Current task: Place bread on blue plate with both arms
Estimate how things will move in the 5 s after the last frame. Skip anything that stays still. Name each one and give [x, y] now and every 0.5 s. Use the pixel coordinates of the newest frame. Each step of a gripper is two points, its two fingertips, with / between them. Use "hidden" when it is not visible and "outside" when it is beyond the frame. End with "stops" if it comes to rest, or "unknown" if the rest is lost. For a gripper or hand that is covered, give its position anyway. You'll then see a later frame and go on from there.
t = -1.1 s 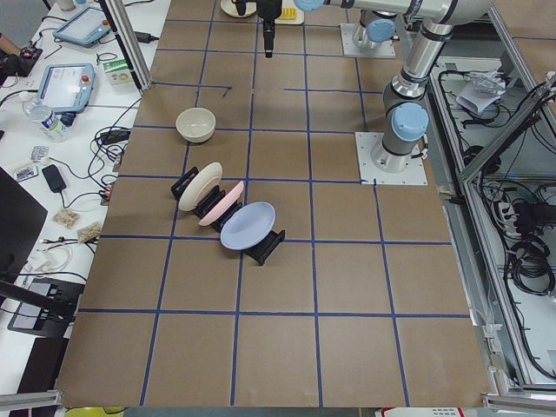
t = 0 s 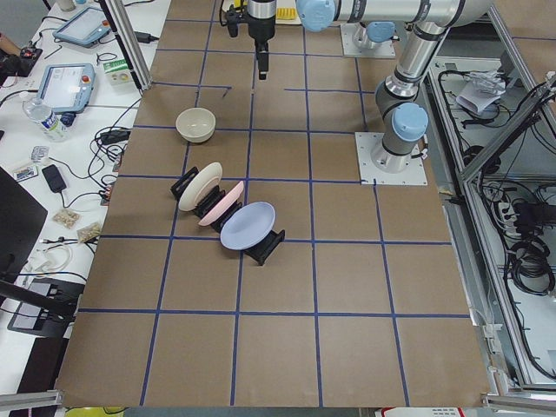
blue plate: [248, 226] [248, 226] [248, 226] [248, 226] [248, 226] [247, 226] [251, 213] [262, 183] [272, 153] [273, 126] [259, 105]
left gripper: [262, 79]/[262, 76] [264, 130]/[266, 125] [266, 180]/[269, 175] [266, 222]/[272, 216] [264, 233]/[271, 225] [264, 236]/[269, 231] [267, 223]/[270, 221] [272, 196]/[275, 193] [277, 168]/[279, 165] [276, 143]/[277, 141] [264, 123]/[265, 120]

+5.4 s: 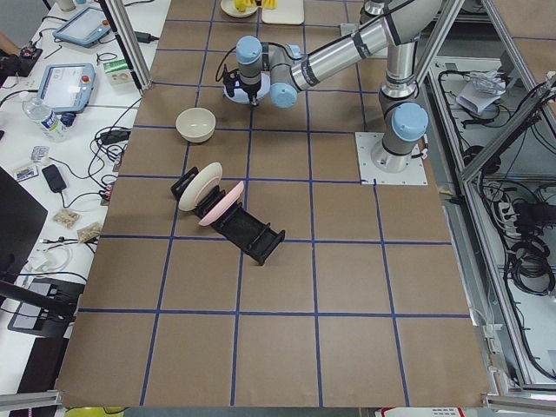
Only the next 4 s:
yellow ridged bread: [259, 3] [255, 25] [251, 44] [247, 61] [245, 77] [250, 82] stops
left gripper: [255, 106]/[255, 103] [255, 105]/[255, 102] [253, 103]/[253, 99] [249, 100]/[249, 95] [245, 96]/[246, 91] [249, 88]/[249, 83] [255, 77]/[255, 73] [259, 69]/[259, 66] [259, 69]/[259, 65]
right gripper: [259, 5]/[259, 2] [253, 28]/[253, 24] [249, 48]/[249, 43] [245, 65]/[245, 60] [243, 80]/[243, 75] [247, 85]/[247, 80] [247, 83]/[247, 78] [245, 80]/[245, 74] outside

